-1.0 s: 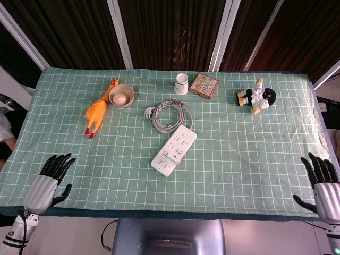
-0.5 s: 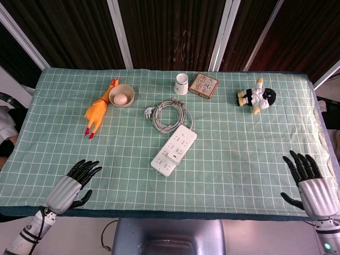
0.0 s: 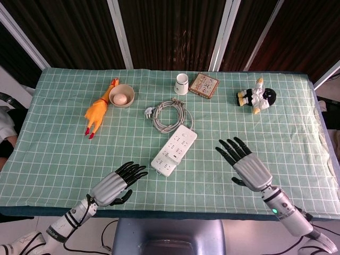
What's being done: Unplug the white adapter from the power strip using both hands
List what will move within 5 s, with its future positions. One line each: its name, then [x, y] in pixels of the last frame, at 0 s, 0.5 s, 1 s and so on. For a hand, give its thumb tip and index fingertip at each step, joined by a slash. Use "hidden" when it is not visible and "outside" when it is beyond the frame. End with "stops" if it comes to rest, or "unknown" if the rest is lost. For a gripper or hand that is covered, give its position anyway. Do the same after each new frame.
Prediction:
left robot hand: [131, 190]/[148, 173] [146, 182]/[162, 167] [154, 183]/[170, 168] [154, 184]/[169, 170] [154, 186]/[169, 173] [154, 188]/[169, 174] stops
right robot hand: [232, 178]/[216, 148] [201, 176]/[175, 153] [188, 170]/[165, 151] [181, 169]/[160, 151] [177, 167]/[157, 153] [174, 166]/[157, 153] [173, 164]/[160, 153] [173, 164]/[161, 154] [172, 163]/[162, 155] stops

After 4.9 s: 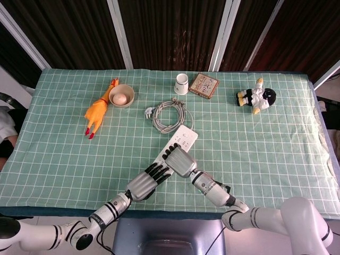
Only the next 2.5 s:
left robot hand: [155, 189]/[171, 175] [156, 190]/[172, 175] [156, 190]/[172, 176] [155, 180]/[172, 165] [153, 179]/[169, 163] [151, 179]/[167, 163]
right robot hand: [172, 163]/[163, 156] [172, 163]/[163, 155] [172, 163]/[162, 156] [192, 161]/[183, 153] [210, 163]/[202, 157] [219, 164]/[212, 161]

